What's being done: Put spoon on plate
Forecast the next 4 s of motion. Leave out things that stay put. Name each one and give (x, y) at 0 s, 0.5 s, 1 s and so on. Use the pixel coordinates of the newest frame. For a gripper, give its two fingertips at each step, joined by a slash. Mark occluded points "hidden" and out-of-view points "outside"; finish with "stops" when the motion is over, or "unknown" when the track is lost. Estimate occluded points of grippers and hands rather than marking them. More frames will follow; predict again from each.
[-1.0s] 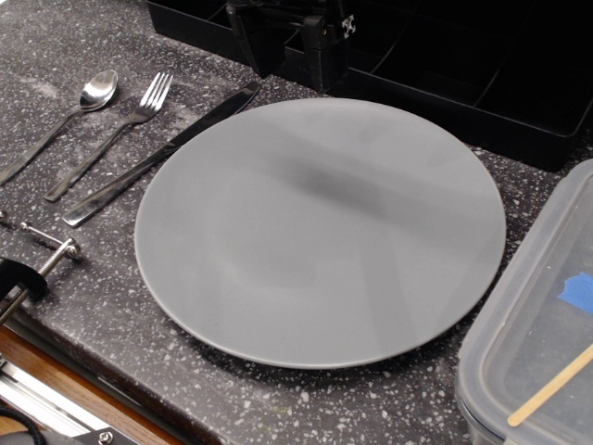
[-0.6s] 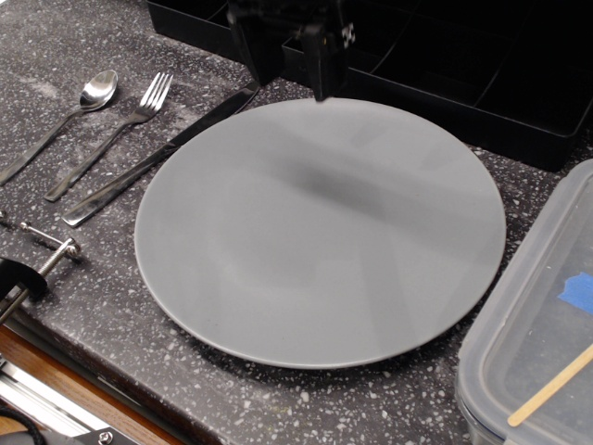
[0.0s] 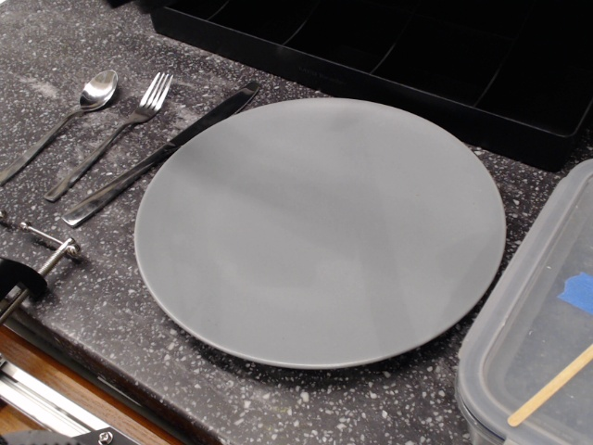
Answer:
silver metal spoon: (65, 120) (65, 120) (65, 120) (65, 120) (65, 120) (66, 120) (67, 120) (104, 101) (182, 112)
black robot gripper: (114, 6)/(146, 12) (25, 32)/(53, 42) (0, 82)/(10, 96) (20, 114)/(46, 132) (46, 127)/(77, 142) (52, 128)/(74, 137) (57, 129)/(66, 131) (100, 107)/(108, 108) (174, 116)/(183, 118)

